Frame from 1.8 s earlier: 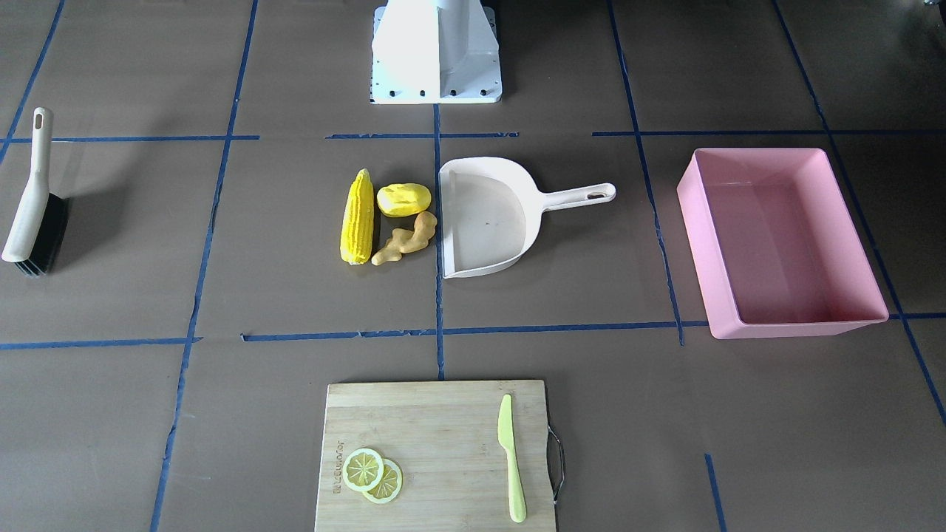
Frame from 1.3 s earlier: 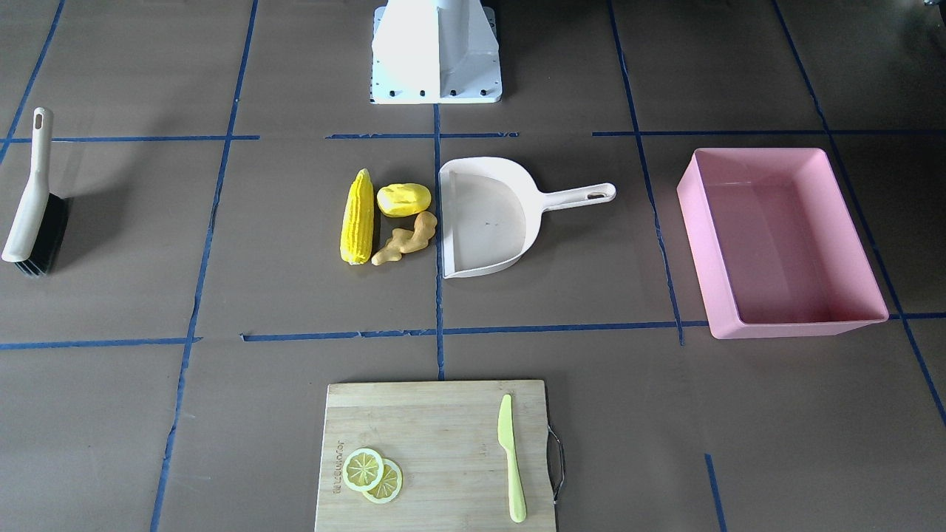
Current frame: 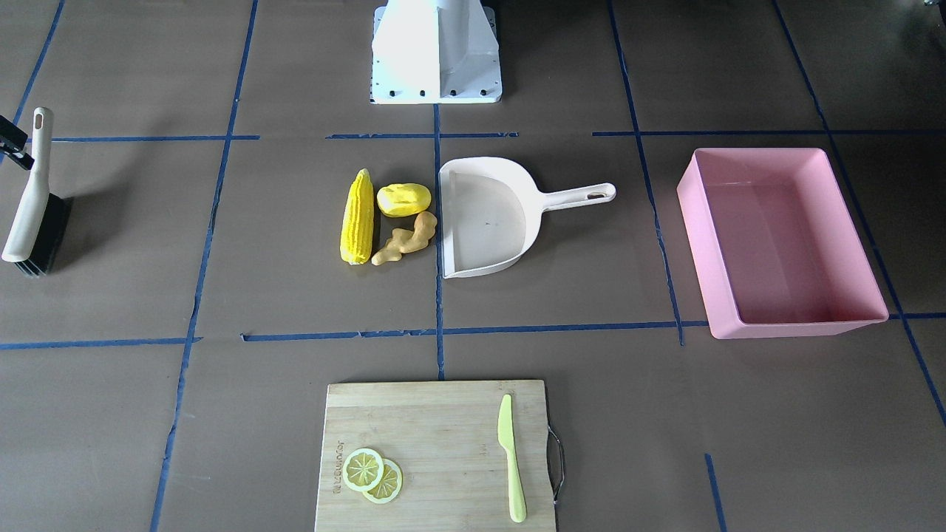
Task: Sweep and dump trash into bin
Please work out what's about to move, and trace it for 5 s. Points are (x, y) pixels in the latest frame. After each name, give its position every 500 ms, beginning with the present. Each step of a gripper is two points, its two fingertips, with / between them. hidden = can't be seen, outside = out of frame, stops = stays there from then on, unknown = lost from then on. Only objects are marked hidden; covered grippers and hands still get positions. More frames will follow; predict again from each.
robot's left gripper: outside outside outside outside outside outside outside outside/(939, 216) (850, 278)/(793, 236) (673, 259)/(633, 209) (597, 233)/(577, 181)
robot's right gripper: (28, 171)/outside (57, 178)/(4, 182) (71, 179)/(23, 183) (64, 182)/(41, 184) (62, 181)/(48, 182) stops

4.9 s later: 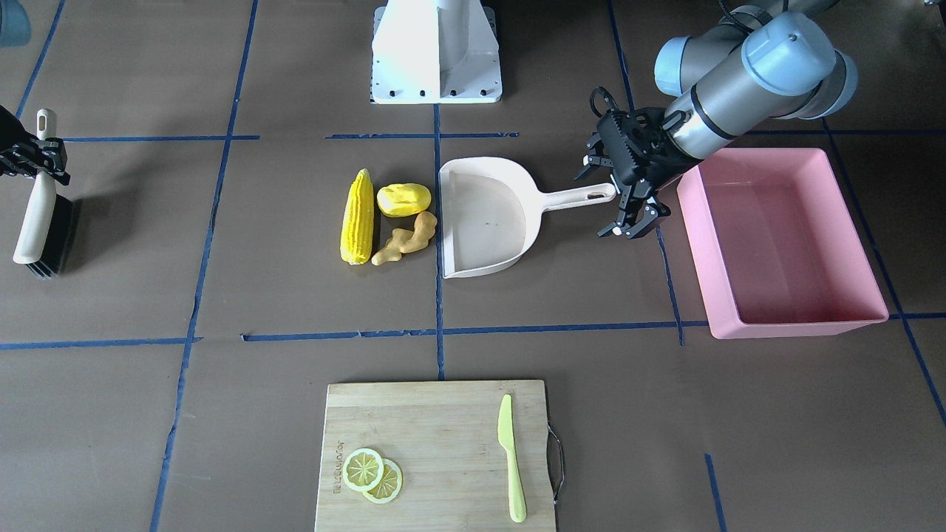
robot's left gripper: (604, 236)/(580, 184) (576, 223)/(565, 173) (561, 221)/(552, 175) (559, 223)/(552, 179) (562, 221)/(556, 179) (561, 220)/(556, 181) (557, 217)/(552, 183) (553, 215)/(549, 181) (552, 211)/(549, 189) (561, 216)/(558, 200) (579, 219)/(575, 203)

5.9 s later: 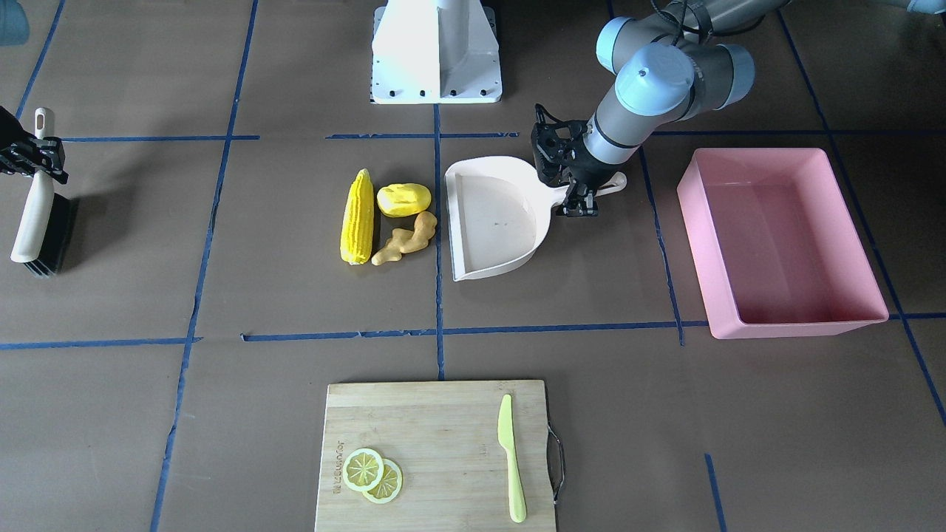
white hand brush with black bristles: (43, 207) (43, 207) (74, 199) (109, 190) (205, 183) (253, 180) (286, 177) (320, 175) (335, 177) (344, 181) (357, 181)
yellow corn cob: (358, 219) (358, 219) (358, 219) (358, 219) (358, 219) (358, 219) (358, 219) (358, 219) (359, 219) (365, 219) (379, 220)
robot's right gripper: (64, 182)/(50, 184) (64, 182)/(50, 184) (74, 183)/(61, 184) (131, 167)/(118, 167) (231, 158)/(218, 158) (295, 153)/(282, 153) (324, 150)/(311, 150) (344, 148)/(331, 147) (348, 152)/(335, 150) (364, 159)/(351, 158) (376, 159)/(363, 158)

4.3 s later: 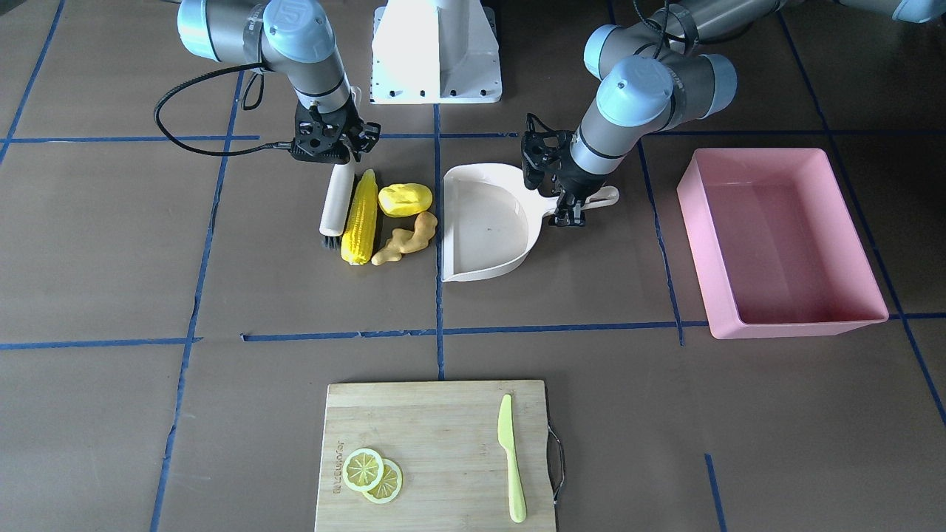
white hand brush with black bristles: (340, 180) (353, 181) (363, 181) (365, 180) (367, 179) (371, 179) (383, 181) (396, 183) (410, 185) (426, 186) (442, 188)
yellow corn cob: (361, 219) (375, 220) (385, 220) (387, 220) (389, 220) (394, 222) (405, 224) (416, 227) (430, 230) (447, 231) (464, 232)
yellow potato: (405, 199) (417, 198) (427, 196) (429, 196) (432, 195) (437, 194) (446, 194) (456, 194) (468, 194) (483, 194) (498, 194)
ginger root: (406, 239) (411, 244) (415, 247) (416, 248) (419, 248) (424, 248) (432, 251) (440, 253) (455, 253) (478, 249) (502, 246)
robot's right gripper: (358, 156)/(345, 155) (373, 160)/(360, 159) (382, 156)/(369, 155) (384, 154)/(371, 154) (386, 154)/(373, 154) (391, 155)/(378, 154) (397, 155)/(384, 154) (416, 161)/(404, 160) (428, 160)/(415, 160) (443, 162)/(430, 161) (458, 161)/(445, 161)

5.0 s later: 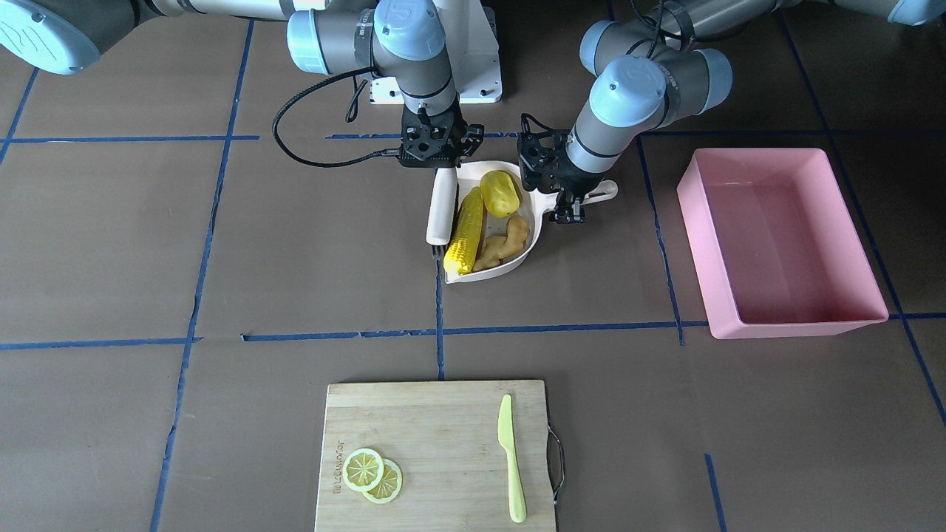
white hand brush with black bristles: (443, 188) (449, 189) (454, 190) (459, 191) (448, 188) (439, 186) (427, 184) (414, 183) (394, 185) (366, 192) (345, 199)
white dustpan: (504, 219) (504, 219) (504, 219) (504, 219) (504, 219) (504, 219) (502, 219) (499, 219) (495, 215) (491, 205) (509, 199)
yellow corn cob: (466, 232) (472, 232) (479, 231) (486, 231) (474, 231) (467, 231) (465, 231) (463, 231) (461, 226) (458, 217) (479, 211)
yellow potato: (500, 194) (502, 193) (505, 193) (508, 192) (502, 193) (501, 194) (500, 194) (498, 194) (495, 189) (491, 179) (508, 171)
ginger root: (504, 245) (509, 241) (515, 236) (520, 231) (512, 239) (510, 242) (509, 242) (507, 241) (505, 237) (503, 228) (525, 222)
robot's left gripper: (555, 219)/(552, 204) (554, 219)/(552, 204) (554, 219)/(552, 204) (555, 219)/(552, 204) (555, 219)/(552, 204) (555, 219)/(552, 204) (556, 219)/(553, 204) (556, 219)/(553, 203) (547, 217)/(544, 202) (546, 211)/(543, 196) (549, 192)/(544, 176)
robot's right gripper: (460, 162)/(446, 162) (469, 165)/(456, 165) (478, 164)/(465, 165) (475, 164)/(462, 165) (461, 163)/(448, 163) (452, 160)/(439, 160) (449, 160)/(436, 160) (437, 155)/(424, 155) (402, 158)/(389, 159) (370, 163)/(357, 165) (348, 178)/(335, 180)

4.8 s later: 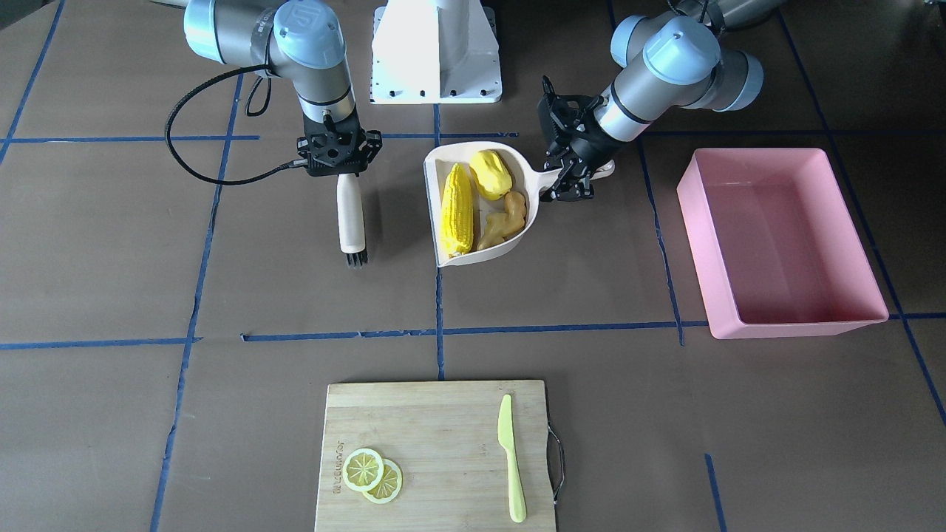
white hand brush with black bristles: (350, 197) (339, 203) (331, 207) (330, 207) (330, 207) (328, 207) stops
white dustpan: (489, 199) (532, 198) (594, 201) (694, 214) (795, 228) (832, 238) (852, 248) (872, 257) (881, 260) (886, 259) (894, 256)
yellow corn cob: (457, 211) (504, 211) (570, 215) (674, 227) (778, 238) (783, 247) (763, 254) (742, 261) (734, 263) stops
yellow potato: (489, 173) (530, 169) (587, 169) (682, 180) (777, 191) (811, 202) (829, 213) (848, 224) stops
ginger root: (503, 223) (551, 220) (617, 222) (721, 232) (825, 242) (850, 248) (853, 252) (856, 257) (824, 253) (776, 245) (738, 238)
robot's left gripper: (545, 202)/(541, 186) (567, 189)/(562, 173) (649, 189)/(641, 172) (742, 190)/(729, 173) (853, 205)/(838, 189) (923, 218)/(906, 202) (942, 231)/(925, 216) outside/(945, 230) outside outside outside
robot's right gripper: (357, 172)/(343, 174) (344, 182)/(330, 184) (340, 184)/(326, 186) stops

